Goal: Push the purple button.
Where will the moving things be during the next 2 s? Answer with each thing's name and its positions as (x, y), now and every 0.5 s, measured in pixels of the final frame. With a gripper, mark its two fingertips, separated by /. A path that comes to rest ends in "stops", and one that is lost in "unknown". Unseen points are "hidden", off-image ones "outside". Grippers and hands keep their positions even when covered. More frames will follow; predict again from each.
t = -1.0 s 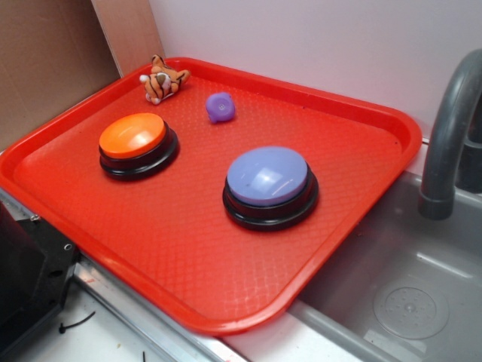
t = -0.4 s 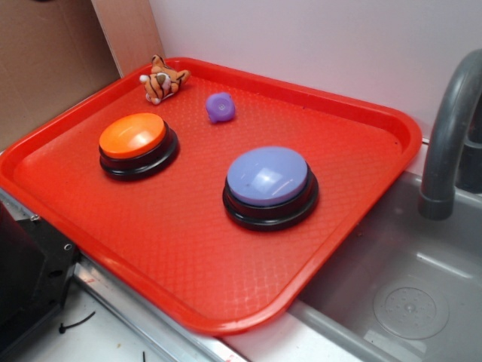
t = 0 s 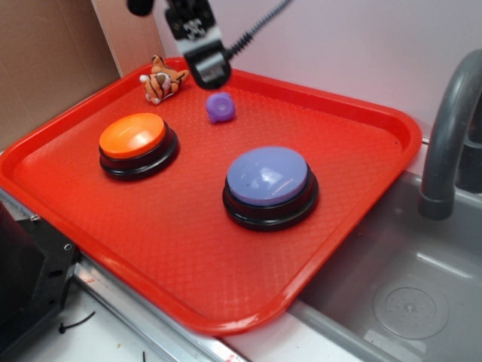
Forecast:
robot's right gripper: (216, 39)/(230, 79) (278, 116)/(269, 156) (291, 158)/(280, 196) (293, 157)/(278, 197) (281, 122)/(264, 163)

